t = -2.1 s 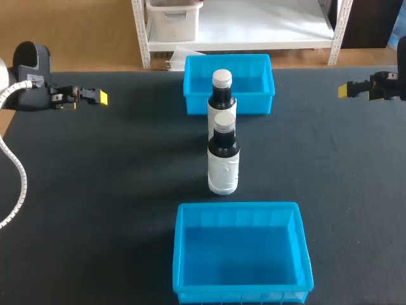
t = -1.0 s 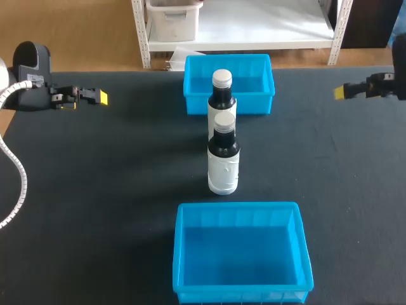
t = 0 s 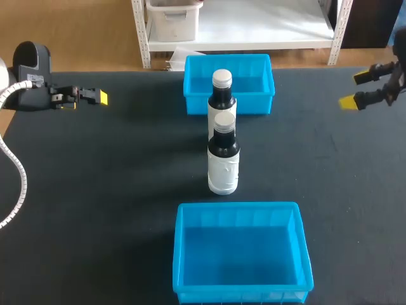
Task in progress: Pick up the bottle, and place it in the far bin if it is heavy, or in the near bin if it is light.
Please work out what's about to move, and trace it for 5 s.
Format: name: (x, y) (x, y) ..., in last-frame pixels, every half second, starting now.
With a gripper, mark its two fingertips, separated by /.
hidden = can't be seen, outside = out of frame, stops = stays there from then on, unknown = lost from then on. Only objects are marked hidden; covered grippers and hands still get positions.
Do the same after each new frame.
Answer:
dark bottle with white label and cap: (224, 155) (224, 155) (224, 155) (224, 155) (224, 155) (224, 155) (224, 155) (224, 155) (224, 155) (231, 144) (247, 133)
robot's right gripper: (342, 104)/(354, 82) (323, 126)/(319, 96) (281, 143)/(277, 112) (254, 150)/(251, 121) (238, 150)/(235, 122) (224, 152)/(222, 123) (220, 154)/(219, 126) (218, 149)/(217, 130) (217, 145)/(216, 131) (223, 133)/(223, 120) (240, 121)/(240, 107)

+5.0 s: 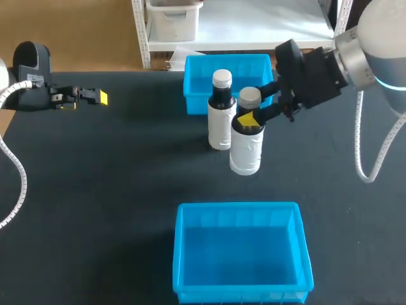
dark bottle with white label and cap: (247, 133) (267, 125) (288, 120) (307, 116) (322, 111) (309, 111) (288, 116) (273, 116) (276, 95) (283, 63) (279, 42)
robot's right gripper: (240, 121)/(240, 107) (260, 113)/(261, 99) (282, 107)/(284, 94) (301, 103)/(305, 90) (316, 96)/(321, 83) (306, 92)/(310, 78) (281, 104)/(283, 88) (264, 106)/(265, 89) (268, 81)/(269, 65) (279, 46)/(281, 33) (275, 27)/(277, 15)

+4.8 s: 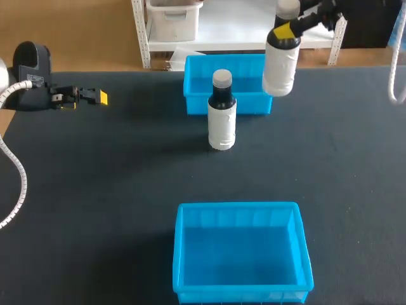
dark bottle with white label and cap: (282, 48) (275, 33) (251, 34) (234, 40) (220, 48) (213, 55) (211, 60) stops
robot's right gripper: (276, 33)/(278, 20) (270, 19)/(271, 8) (247, 20)/(248, 9) (227, 25)/(228, 15) (212, 34)/(214, 24) (205, 43)/(208, 33) (203, 49)/(207, 39) (203, 53)/(207, 43) (209, 54)/(219, 33) (251, 51)/(255, 34) (277, 54)/(275, 39)

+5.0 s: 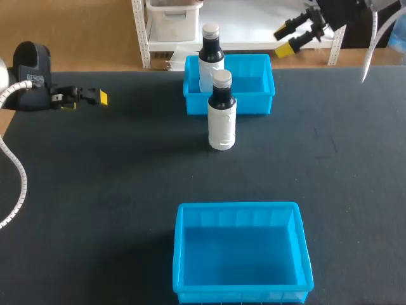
dark bottle with white label and cap: (222, 111) (222, 111) (222, 111) (222, 111) (222, 111) (222, 111) (222, 111) (222, 110) (233, 99) (260, 85) (291, 80)
robot's right gripper: (277, 54)/(275, 39) (264, 83)/(259, 67) (245, 96)/(241, 76) (228, 102)/(228, 80) (220, 107)/(219, 84) (217, 105)/(216, 82) (216, 101)/(215, 86) (216, 99)/(215, 89) (222, 86)/(221, 75) (254, 68)/(254, 57) (291, 62)/(292, 51)

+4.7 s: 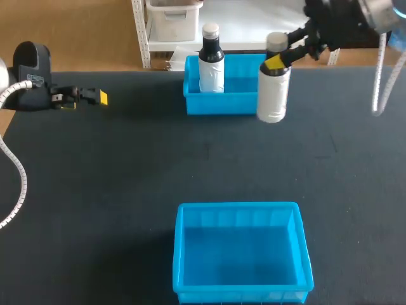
dark bottle with white label and cap: (274, 79) (303, 81) (332, 83) (355, 92) (355, 114) (327, 140) (283, 166) (250, 190) (229, 205) (223, 215) (221, 222)
robot's right gripper: (268, 64)/(269, 53) (304, 62)/(306, 51) (333, 60)/(337, 50) (352, 74)/(355, 62) (354, 94)/(356, 79) (323, 129)/(324, 111) (277, 155)/(274, 135) (238, 186)/(229, 165) (222, 201)/(212, 182) (219, 210)/(208, 192) (217, 215)/(206, 198)

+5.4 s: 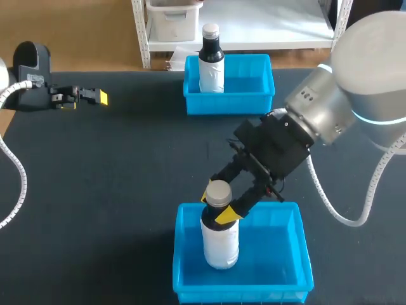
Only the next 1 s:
robot's right gripper: (216, 220)/(204, 203) (222, 226)/(201, 193) (253, 197)/(233, 164)

